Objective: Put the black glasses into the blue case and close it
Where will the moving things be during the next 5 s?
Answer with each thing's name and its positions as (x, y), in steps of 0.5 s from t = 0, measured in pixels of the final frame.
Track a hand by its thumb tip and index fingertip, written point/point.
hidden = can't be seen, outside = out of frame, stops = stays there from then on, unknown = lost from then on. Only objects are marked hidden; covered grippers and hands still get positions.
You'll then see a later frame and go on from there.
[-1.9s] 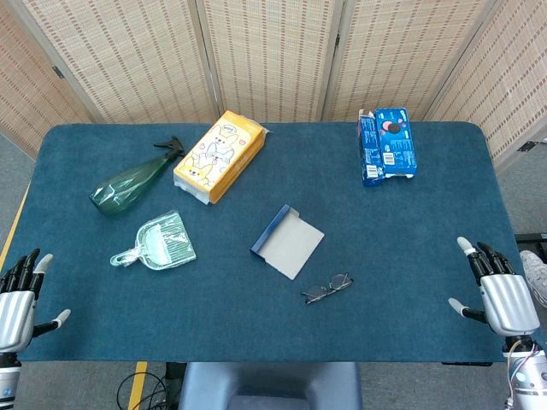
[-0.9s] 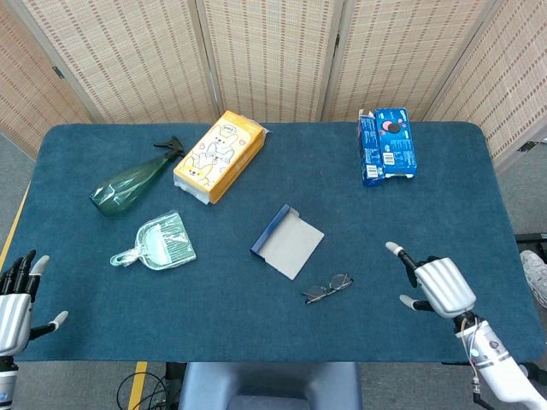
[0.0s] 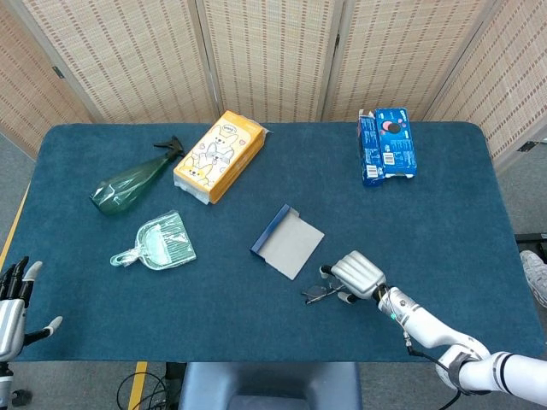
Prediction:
black glasses: (327, 289) (327, 289) (327, 288) (323, 276) (311, 255) (295, 246) (289, 245) (286, 244) (278, 237) stops
left robot hand: (61, 318)/(40, 263) (59, 320)/(38, 265) (58, 322)/(37, 267) (57, 323)/(35, 268) (55, 323)/(33, 269) (54, 325)/(32, 270) (55, 325)/(33, 271) (55, 326)/(33, 272) (52, 327)/(29, 273) (53, 326)/(30, 272) (56, 325)/(33, 271)
right robot hand: (339, 295)/(323, 274) (332, 295)/(318, 278) (330, 292)/(321, 281) (324, 278)/(318, 270) (312, 255)/(304, 245) (297, 245)/(281, 227) (293, 242)/(268, 216) (286, 239)/(259, 210) (274, 237)/(248, 206) (274, 236)/(249, 206) (285, 233)/(259, 203)

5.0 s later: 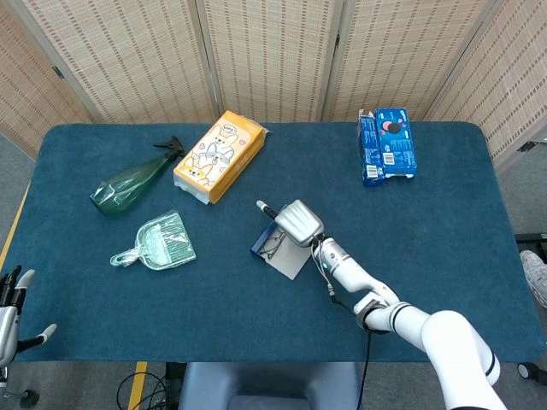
black glasses: (277, 237) (277, 237) (277, 237) (277, 237) (275, 236) (268, 234) (268, 235) (290, 254) (310, 270) hidden hidden
blue glasses case: (287, 242) (287, 242) (287, 242) (287, 242) (284, 241) (275, 237) (275, 239) (292, 253) (307, 268) (295, 266) (288, 265)
left robot hand: (56, 325)/(33, 271) (58, 325)/(37, 271) (64, 325)/(44, 271) (64, 327)/(45, 272) (63, 328)/(44, 273) (62, 328)/(42, 274) (62, 328)/(42, 274) (63, 328)/(44, 273) (64, 328)/(44, 273) (64, 331)/(44, 275) (62, 333)/(41, 278)
right robot hand: (285, 233)/(259, 203) (284, 236)/(257, 205) (315, 253)/(296, 228) (316, 253)/(298, 229) (313, 251)/(294, 228) (305, 250)/(288, 230) (304, 253)/(289, 235) (317, 263)/(305, 247) (325, 268)/(313, 252) (303, 263)/(291, 247) (291, 258)/(262, 225)

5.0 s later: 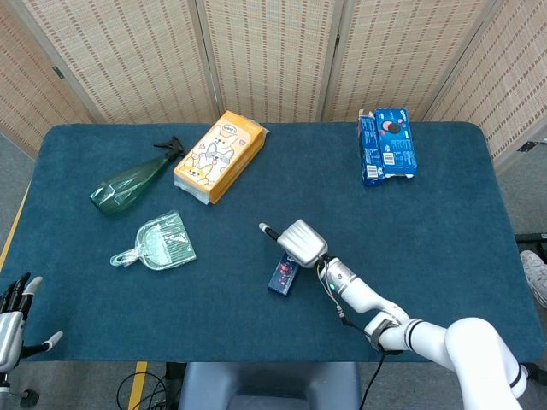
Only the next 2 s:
left robot hand: (62, 333)/(41, 278) (63, 331)/(44, 277) (67, 328)/(50, 272) (70, 327)/(52, 271) (72, 326)/(54, 271)
right robot hand: (291, 258)/(262, 225) (309, 263)/(279, 231) (305, 267)/(272, 237) (307, 265)/(273, 232) (309, 264)/(273, 228)

